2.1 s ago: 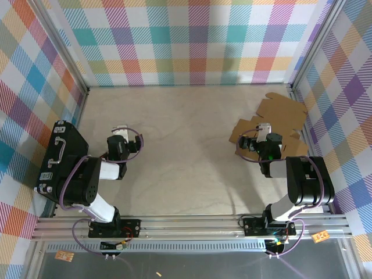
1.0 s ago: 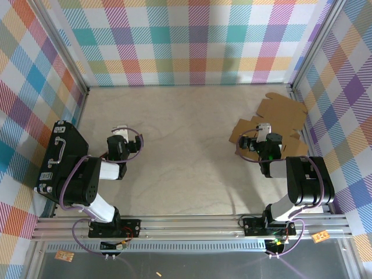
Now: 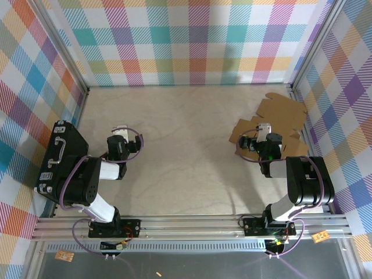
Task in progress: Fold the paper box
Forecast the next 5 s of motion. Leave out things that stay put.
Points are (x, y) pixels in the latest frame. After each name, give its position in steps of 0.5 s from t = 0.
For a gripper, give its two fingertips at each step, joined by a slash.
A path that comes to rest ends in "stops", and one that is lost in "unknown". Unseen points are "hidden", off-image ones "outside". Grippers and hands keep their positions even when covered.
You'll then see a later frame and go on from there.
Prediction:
brown cardboard box: (273, 134) (273, 134) (273, 134) (273, 134) (273, 134) (258, 134) (231, 139) (211, 145) (211, 145) (205, 140) (195, 132)
robot's left gripper: (118, 136)/(137, 135) (118, 136)/(137, 135) (109, 131)/(130, 126) (120, 119)/(135, 111) (135, 144)/(151, 140) (128, 157)/(145, 154) (126, 157)/(144, 153) (132, 151)/(147, 145) (158, 155)/(172, 153) (164, 156)/(177, 156) (156, 167)/(169, 166)
robot's right gripper: (243, 135)/(261, 134) (243, 135)/(262, 134) (252, 126)/(271, 128) (263, 135)/(280, 146) (255, 128)/(271, 139) (240, 133)/(256, 140) (197, 146)/(213, 145) (194, 151)/(212, 147) (230, 157)/(248, 162) (227, 161)/(243, 168) (213, 147)/(228, 154)

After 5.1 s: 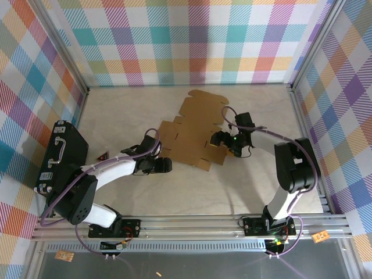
brown cardboard box: (194, 131) (193, 130) (191, 131) (183, 135) (176, 139) (176, 139) (176, 140) (174, 139) (176, 132) (197, 122) (240, 126)
robot's left gripper: (155, 168)/(169, 167) (156, 130)/(170, 128) (164, 132)/(175, 130) (156, 153)/(167, 150) (161, 157)/(173, 154) (163, 139)/(174, 137) (162, 147)/(173, 145) (162, 147)/(173, 145) (161, 147)/(171, 145) (146, 129)/(159, 126) (138, 131)/(153, 129)
robot's right gripper: (211, 144)/(226, 152) (214, 142)/(230, 148) (202, 154)/(218, 158) (197, 139)/(212, 144) (200, 130)/(216, 134) (208, 156)/(220, 165) (200, 153)/(209, 164) (198, 152)/(204, 160) (198, 155)/(199, 155) (226, 119)/(226, 119) (231, 119)/(231, 119)

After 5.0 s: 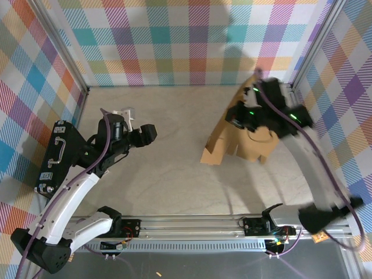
brown cardboard box: (243, 127) (217, 138) (217, 142) (216, 144) (212, 148) (204, 148) (198, 153) (196, 157) (195, 157) (195, 158) (192, 161)
robot's left gripper: (139, 132)/(154, 129) (154, 132)/(170, 132) (181, 117)/(194, 127) (185, 123)/(194, 131) (187, 124)/(188, 124) (181, 120)/(181, 121) (178, 125)/(178, 126) (177, 127)/(177, 128) (174, 128)/(174, 128) (174, 130)/(174, 131) (173, 131)/(173, 131)
robot's right gripper: (225, 118)/(226, 118) (194, 113)/(194, 113) (194, 117)/(194, 117) (194, 116)/(194, 116) (191, 114)/(197, 118) (206, 102)/(221, 105) (219, 105)/(230, 102) (203, 121)/(213, 114) (217, 112)/(233, 105) (226, 116)/(239, 115) (204, 138)/(211, 132)

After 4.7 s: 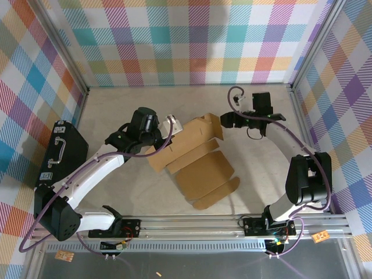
brown cardboard box: (195, 160) (189, 162) (191, 158) (192, 155) (190, 154) (190, 146) (190, 158) (188, 165) (186, 169) stops
robot's left gripper: (173, 132)/(174, 132) (173, 132)/(173, 132) (171, 129)/(171, 129) (171, 131)/(171, 131) (170, 129)/(171, 130) (165, 123)/(166, 123) (169, 132)/(169, 133) (171, 136)/(171, 136) (172, 138)/(172, 139) (170, 128)/(174, 136) (147, 117)/(161, 121)
robot's right gripper: (220, 120)/(230, 117) (200, 144)/(205, 137) (225, 123)/(239, 122) (224, 138)/(229, 141) (204, 142)/(207, 143) (212, 131)/(223, 130) (201, 132)/(208, 116) (191, 134)/(191, 121) (187, 133)/(187, 125) (188, 131)/(188, 131) (190, 131)/(190, 131)

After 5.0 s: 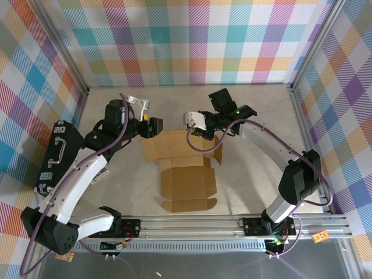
brown cardboard box: (185, 168) (185, 168) (184, 167) (183, 165) (179, 164) (176, 161) (176, 161) (177, 160) (179, 157) stops
robot's left gripper: (147, 117)/(161, 121) (161, 131)/(169, 130) (166, 139)/(174, 136) (134, 147)/(144, 141) (148, 158)/(156, 153) (154, 155)/(162, 152) (148, 150)/(159, 147) (156, 146)/(165, 145) (165, 149)/(171, 148) (157, 140)/(167, 139) (125, 117)/(136, 111)
robot's right gripper: (190, 131)/(190, 131) (190, 131)/(190, 131) (190, 131)/(190, 130) (195, 127)/(195, 126) (195, 127)/(196, 127) (194, 124)/(194, 124) (193, 125)/(194, 124) (194, 126)/(194, 125) (194, 123)/(194, 122) (195, 122)/(195, 122) (195, 126)/(195, 126)

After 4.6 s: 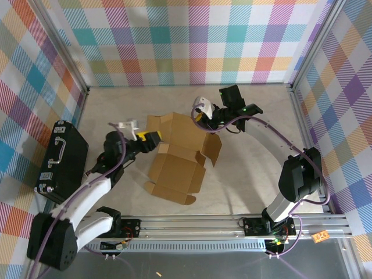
brown cardboard box: (180, 157) (181, 159) (183, 161) (185, 173) (188, 173) (188, 167) (185, 165) (182, 165) stops
robot's left gripper: (148, 133)/(159, 132) (128, 112)/(137, 106) (155, 134)/(159, 131) (156, 142)/(161, 139) (156, 145)/(161, 142) (156, 141)/(162, 137) (154, 150)/(161, 146) (152, 151)/(160, 149) (156, 155)/(165, 156) (157, 147)/(165, 149) (161, 143)/(168, 146)
robot's right gripper: (195, 122)/(195, 122) (195, 126)/(195, 126) (194, 124)/(194, 123) (187, 131)/(187, 130) (188, 133)/(188, 133) (186, 130)/(185, 129) (184, 131)/(184, 130) (184, 133)/(184, 132) stops

